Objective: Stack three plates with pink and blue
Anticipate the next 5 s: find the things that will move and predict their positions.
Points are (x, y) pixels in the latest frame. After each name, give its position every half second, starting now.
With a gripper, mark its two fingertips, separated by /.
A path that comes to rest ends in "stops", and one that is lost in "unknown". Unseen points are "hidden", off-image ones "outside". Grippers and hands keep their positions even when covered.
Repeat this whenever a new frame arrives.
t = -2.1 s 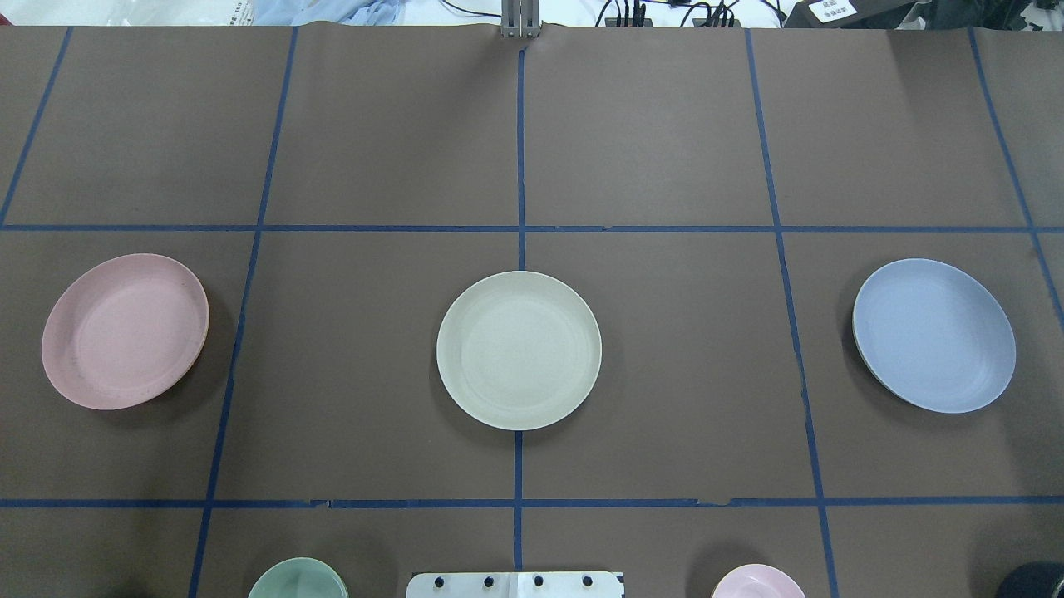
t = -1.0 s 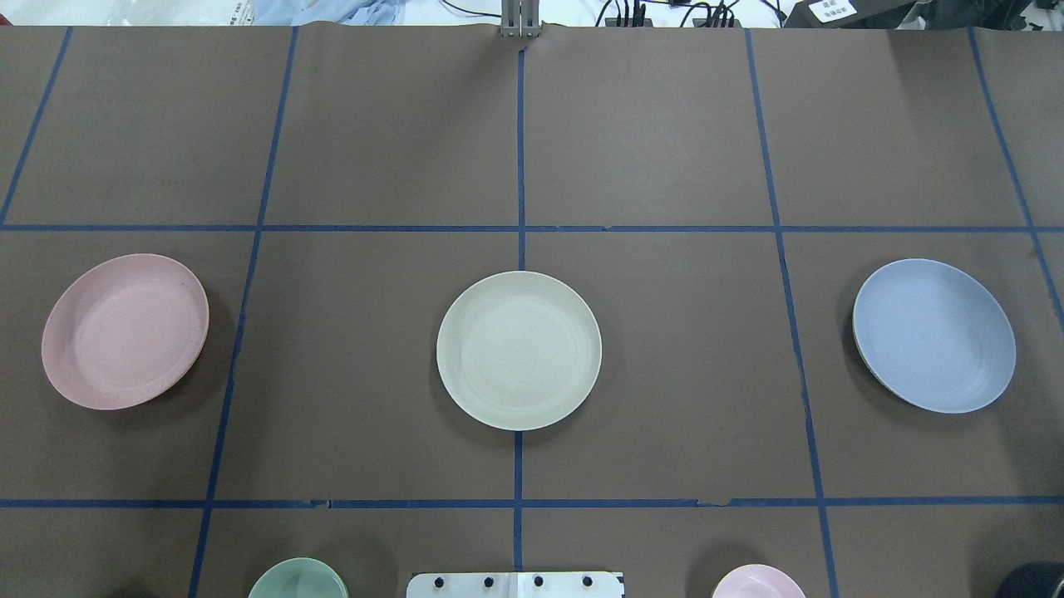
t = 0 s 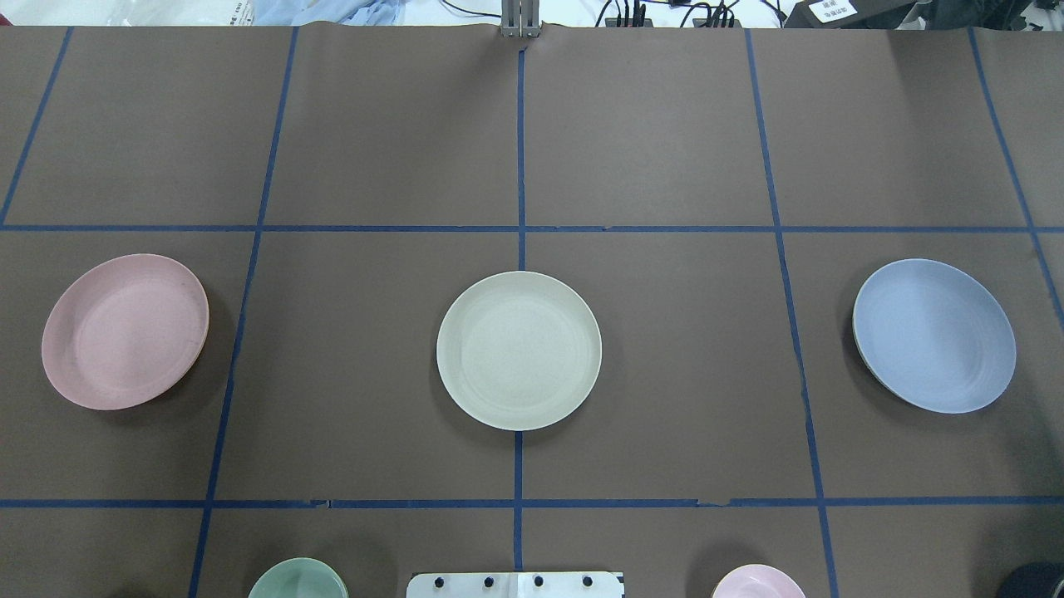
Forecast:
pink plate: (125, 331) (125, 331) (125, 331) (125, 331) (128, 336) (140, 344) (197, 325) (313, 288) (467, 310) (505, 332) (519, 350)
robot's left gripper: outside outside outside/(38, 301) (18, 325)/(64, 327) (45, 333)/(69, 334) (72, 335)/(75, 336) (105, 309)/(108, 309) (225, 276)/(228, 276) (386, 311)/(389, 311) (421, 329)/(423, 329) (405, 321)/(442, 315)
robot's right gripper: outside (1018, 258)/outside stops

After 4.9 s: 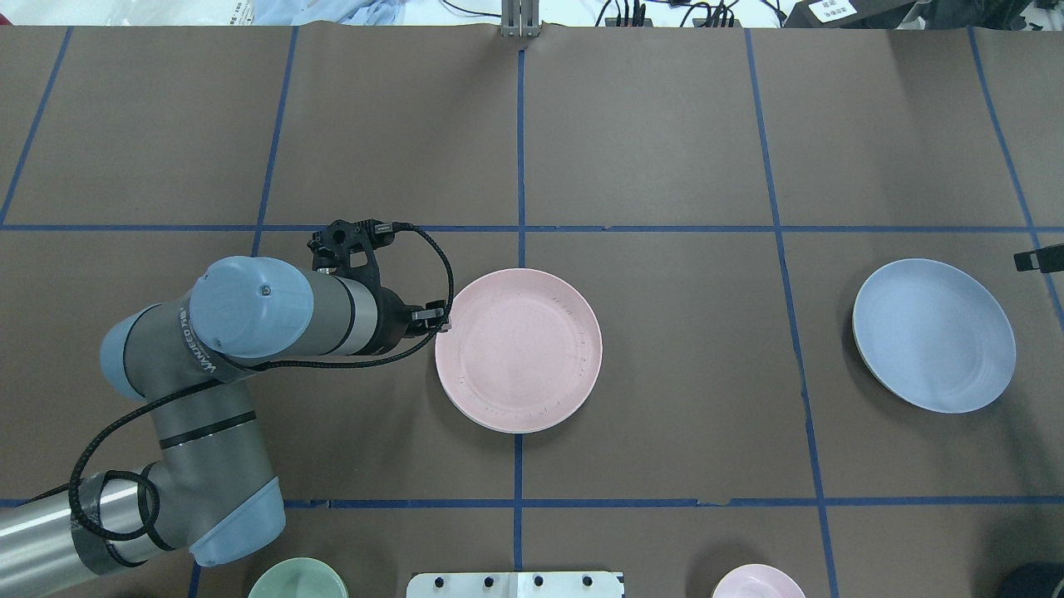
blue plate: (934, 336) (934, 336) (934, 336) (934, 336) (934, 336) (919, 336) (836, 281) (720, 230) (597, 271) (538, 331) (520, 350)
robot's left gripper: (414, 326)/(440, 321) (288, 278)/(348, 287) (218, 281)/(278, 296) (220, 283)/(281, 295) (221, 283)/(281, 295) (220, 281)/(280, 294) (136, 228)/(195, 252) outside outside outside outside
robot's right gripper: (1018, 263)/outside (1000, 277)/(1059, 267) (987, 317)/(1039, 313) (995, 333)/(1037, 333) (995, 336)/(1014, 336) (985, 325)/(988, 325) (904, 264)/(906, 264) (786, 207)/(788, 207) (680, 259)/(683, 259) (613, 327)/(616, 328) (595, 333)/(609, 333)

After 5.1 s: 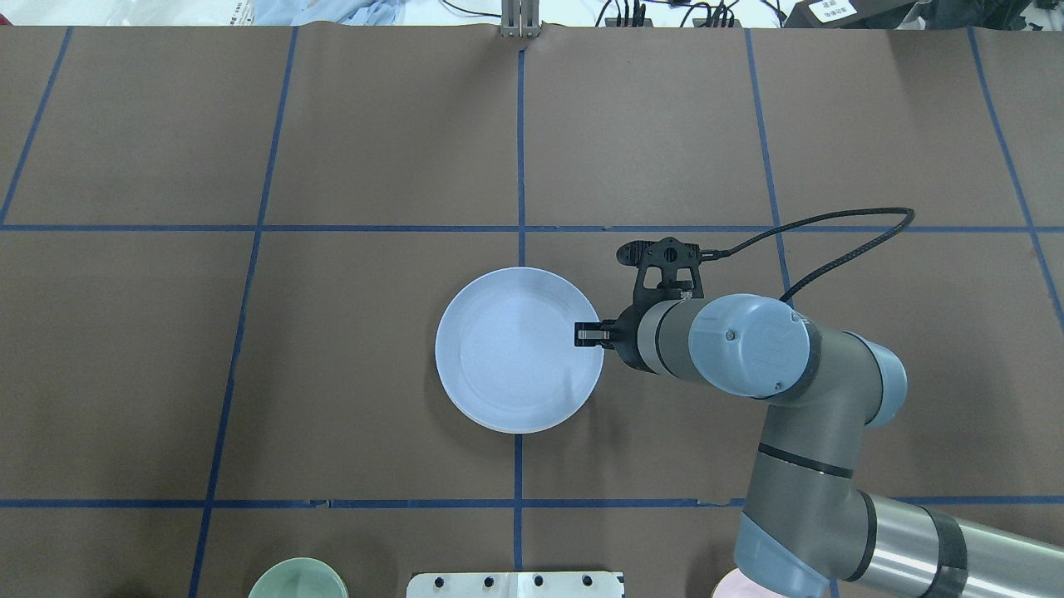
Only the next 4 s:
robot's right gripper: (591, 331)/(612, 331) (614, 271)/(678, 271) (787, 211)/(852, 197) (1039, 222)/outside outside outside stops

